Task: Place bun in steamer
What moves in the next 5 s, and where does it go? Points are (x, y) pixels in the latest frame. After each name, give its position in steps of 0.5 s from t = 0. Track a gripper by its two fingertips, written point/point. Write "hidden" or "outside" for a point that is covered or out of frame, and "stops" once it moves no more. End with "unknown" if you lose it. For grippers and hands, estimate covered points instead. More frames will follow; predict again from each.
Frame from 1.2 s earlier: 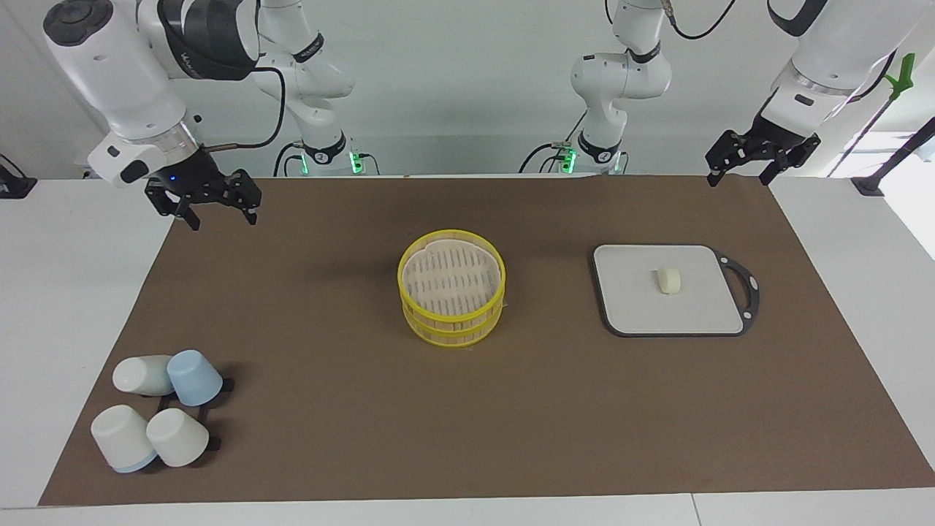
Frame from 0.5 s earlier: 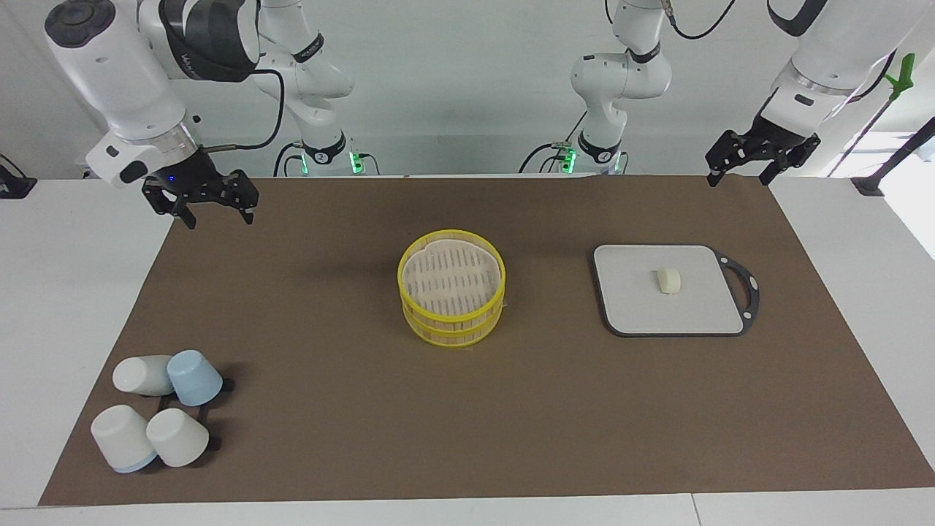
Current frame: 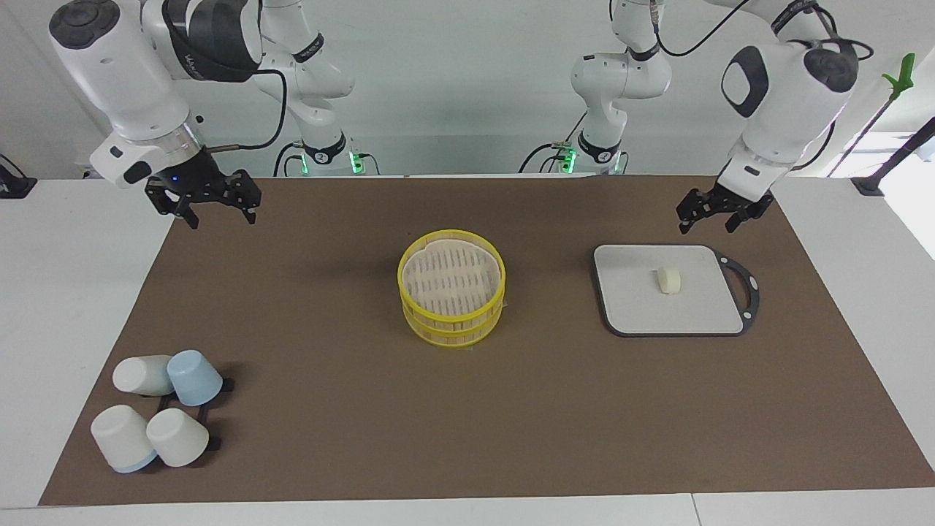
yellow-rimmed steamer lid: (451, 279) (451, 279) (451, 279) (451, 279) (450, 279) (412, 279) (275, 306) (210, 311) (152, 314) (186, 306) (335, 286)
small white bun: (668, 279) (668, 279) (668, 279) (668, 279) (668, 281) (669, 273) (587, 277) (524, 286) (465, 295) stops
robot's left gripper: (687, 229)/(730, 227) (652, 263)/(690, 263) (643, 271)/(680, 271) (645, 276)/(678, 277) (656, 280)/(666, 281) (673, 269)/(681, 269) (577, 274)/(586, 272) (465, 287)/(474, 286) (450, 297)/(467, 294) (472, 292)/(510, 281) (649, 243)/(690, 234)
robot's right gripper: (197, 226)/(251, 222) (301, 243)/(350, 242) (442, 255)/(484, 253) (468, 271)/(507, 270) (481, 272)/(502, 271) (484, 268)/(488, 268) (343, 294)/(348, 294) (217, 304)/(223, 303) (217, 300)/(222, 300) (236, 299)/(241, 299) (405, 283)/(410, 283)

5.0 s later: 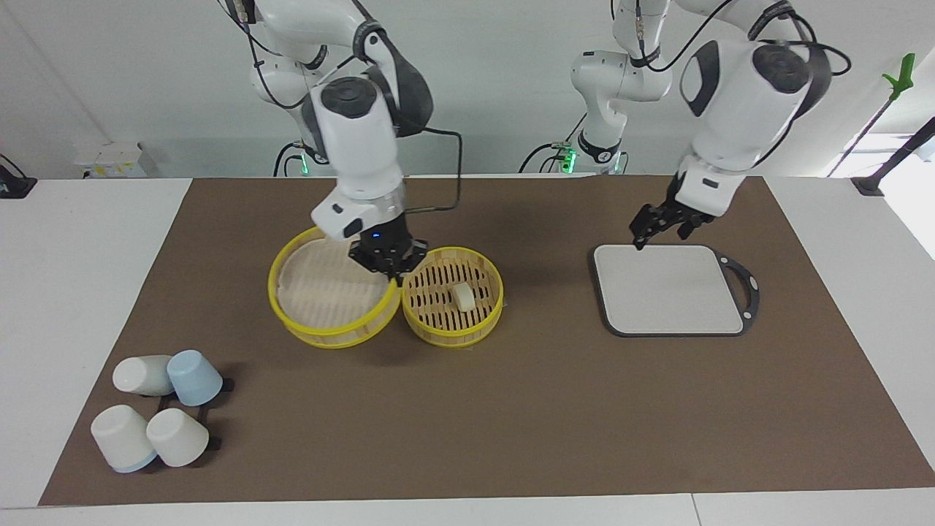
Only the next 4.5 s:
yellow-rimmed steamer lid: (335, 286) (416, 276) (444, 279) (449, 276) stops
robot's left gripper: (649, 243)/(690, 234) (697, 200)/(741, 198) (704, 190)/(750, 187) stops
robot's right gripper: (405, 283)/(410, 283) (491, 283)/(495, 283) (493, 285)/(497, 285) (502, 281)/(506, 281) (500, 284)/(504, 284) (493, 284)/(510, 284) (434, 271)/(480, 272) (264, 250)/(320, 245) (195, 237)/(249, 234) (185, 233)/(239, 231)

